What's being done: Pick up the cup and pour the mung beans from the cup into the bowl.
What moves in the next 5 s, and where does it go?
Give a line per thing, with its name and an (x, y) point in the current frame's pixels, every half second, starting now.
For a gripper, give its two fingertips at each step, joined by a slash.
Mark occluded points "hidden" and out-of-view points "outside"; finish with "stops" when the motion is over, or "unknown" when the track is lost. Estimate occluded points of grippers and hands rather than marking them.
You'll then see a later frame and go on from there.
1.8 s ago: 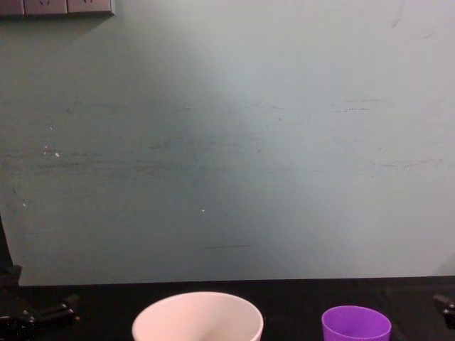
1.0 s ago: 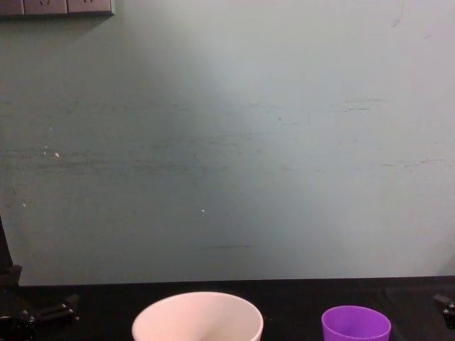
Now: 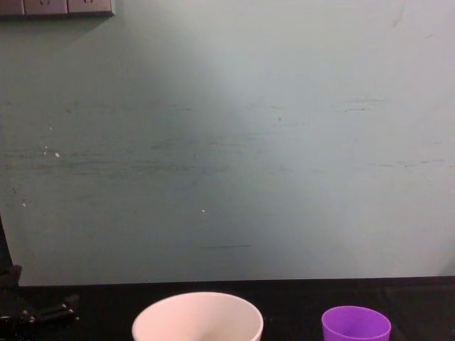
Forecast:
purple plastic cup: (356, 329) (356, 329) (353, 328) (353, 318) (351, 304) (348, 283) stops
right gripper: (449, 335)/(454, 309) (343, 340)/(394, 332) (322, 340)/(369, 330) (322, 325)/(369, 310) (320, 306)/(369, 288) (316, 279)/(366, 264) stops

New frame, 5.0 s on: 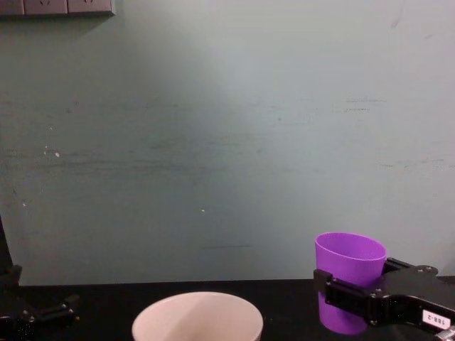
purple plastic cup: (349, 282) (349, 282) (349, 282) (349, 282) (330, 272) (302, 265) (276, 266) (251, 266) (233, 264) (224, 263) (219, 263)
right gripper: (317, 278)/(367, 263) (317, 278)/(367, 263) (317, 278)/(367, 263) (317, 278)/(367, 263) (300, 274)/(348, 252) (276, 275)/(314, 244) (254, 282)/(277, 241) (232, 290)/(241, 239) (223, 290)/(218, 239) (221, 288)/(208, 241) (218, 289)/(204, 242)

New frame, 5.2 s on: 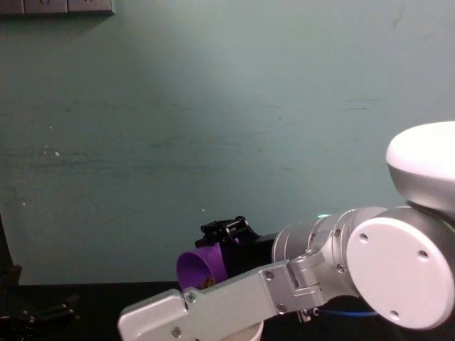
purple plastic cup: (217, 264) (216, 265) (216, 266) (216, 267) (215, 267) (213, 268) (213, 267) (213, 266) (214, 264) (257, 210) (305, 192)
mung beans: (208, 284) (208, 287) (209, 290) (209, 293) (208, 295) (207, 297) (207, 298) hidden hidden hidden hidden
right gripper: (218, 289)/(203, 243) (218, 291)/(202, 245) (218, 292)/(202, 247) (219, 293)/(203, 248) (218, 293)/(202, 248) (217, 293)/(200, 248) (218, 292)/(199, 248) (222, 289)/(196, 248) (226, 287)/(194, 247) (245, 232)/(259, 188) (279, 204)/(324, 175)

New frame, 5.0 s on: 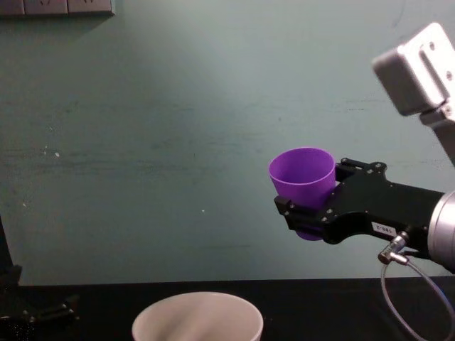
purple plastic cup: (305, 192) (313, 227) (321, 261) (328, 291) (327, 301) (326, 310) (325, 319) (324, 323) stops
right gripper: (279, 204)/(324, 175) (287, 236)/(333, 208) (295, 268)/(341, 241) (301, 296)/(348, 270) (300, 306)/(347, 282) (298, 317)/(346, 294) (300, 314)/(348, 293) (316, 258)/(365, 236) (357, 254)/(405, 227) (382, 305)/(430, 274) (383, 304)/(432, 273)

